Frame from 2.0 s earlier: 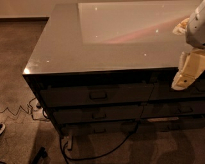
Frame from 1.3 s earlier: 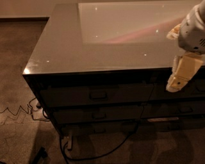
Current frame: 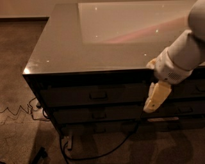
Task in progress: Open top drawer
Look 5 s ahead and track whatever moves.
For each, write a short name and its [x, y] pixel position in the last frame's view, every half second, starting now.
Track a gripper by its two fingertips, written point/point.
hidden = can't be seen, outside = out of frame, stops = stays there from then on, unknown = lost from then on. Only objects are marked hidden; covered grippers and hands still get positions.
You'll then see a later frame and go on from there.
robot gripper: [147, 66]/[147, 111] [139, 74]/[138, 119] [134, 76]/[133, 122] [129, 78]/[129, 124] [121, 79]/[126, 126] [117, 84]/[124, 128] [117, 85]/[122, 126] [111, 83]/[116, 123] [112, 82]/[116, 120] [112, 80]/[115, 117] [112, 79]/[113, 114]

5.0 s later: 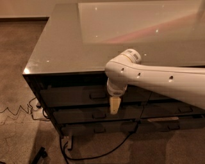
gray drawer with metal handle: [97, 94] [97, 94] [97, 95] [97, 97] [98, 100] [98, 101] [98, 100] [97, 99] [97, 98] [98, 99] [98, 100]
robot gripper: [112, 79]/[113, 114] [113, 81]/[114, 113] [113, 87]/[114, 105] [114, 92]/[115, 100] [115, 97]/[116, 103] [115, 98]/[116, 104] [115, 97]/[115, 103] [113, 94]/[114, 110] [114, 92]/[115, 127] [115, 97]/[116, 122] [116, 100]/[117, 112]

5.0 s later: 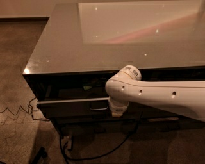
gray drawer with metal handle: [98, 100] [98, 101] [98, 103] [98, 105] [98, 106] [98, 106] [98, 107] [98, 109] [98, 111] stops
robot gripper: [116, 100]/[117, 112] [117, 102]/[117, 107] [118, 103]/[118, 108] [118, 106]/[119, 112] [118, 106]/[118, 113] [117, 105]/[118, 116] [117, 104]/[118, 128] [118, 104]/[122, 135] [120, 104]/[125, 142] [121, 104]/[128, 147] [121, 105]/[129, 147]

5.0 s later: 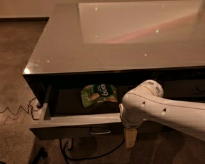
gray drawer with metal handle: [98, 112] [98, 112] [98, 112] [99, 116] [99, 119] [99, 123] [100, 124] stops
robot gripper: [121, 105]/[129, 147] [118, 106]/[126, 146] [123, 114]/[129, 149] [126, 123]/[131, 148] [129, 133]/[132, 148] [132, 140]/[134, 148] [134, 143]/[136, 151] [133, 136]/[137, 157] [132, 130]/[138, 163] [131, 120]/[139, 163] [131, 114]/[139, 163]

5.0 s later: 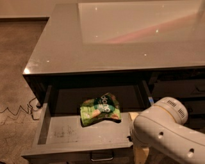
robot gripper: [131, 114]/[139, 163] [127, 107]/[136, 150] [124, 100]/[133, 136] [121, 104]/[126, 129] [119, 108]/[120, 123] [120, 119]/[122, 127] [122, 126]/[124, 130] [124, 129]/[125, 133] [125, 130]/[126, 134] [124, 128]/[126, 135] [124, 122]/[128, 137]

